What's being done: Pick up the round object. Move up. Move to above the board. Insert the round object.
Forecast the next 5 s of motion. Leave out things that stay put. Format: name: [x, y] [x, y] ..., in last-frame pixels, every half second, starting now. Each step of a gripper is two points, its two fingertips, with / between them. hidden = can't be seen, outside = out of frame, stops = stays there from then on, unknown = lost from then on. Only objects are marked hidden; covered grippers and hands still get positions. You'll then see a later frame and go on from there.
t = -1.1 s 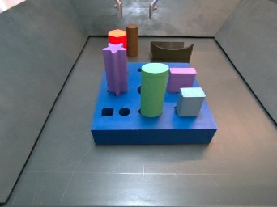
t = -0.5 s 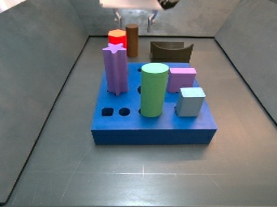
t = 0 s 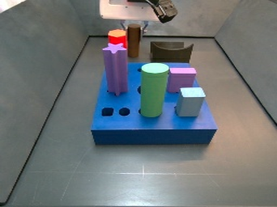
brown cylinder: [134, 41] [135, 41] [135, 40] [138, 26] [141, 13] [143, 4] [141, 2] hidden hidden [154, 6] [161, 32]
gripper: [140, 41]/[129, 41] [141, 41]/[131, 41] [141, 40]/[130, 40] [146, 26]/[135, 25] [151, 4]/[139, 3] outside outside outside outside outside [173, 33]/[152, 31]

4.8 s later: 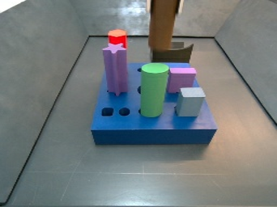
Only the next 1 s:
brown cylinder: [163, 21] [158, 48] [156, 64]
gripper: [176, 16]/[154, 15] [169, 51]/[149, 50] [164, 71]/[147, 69]

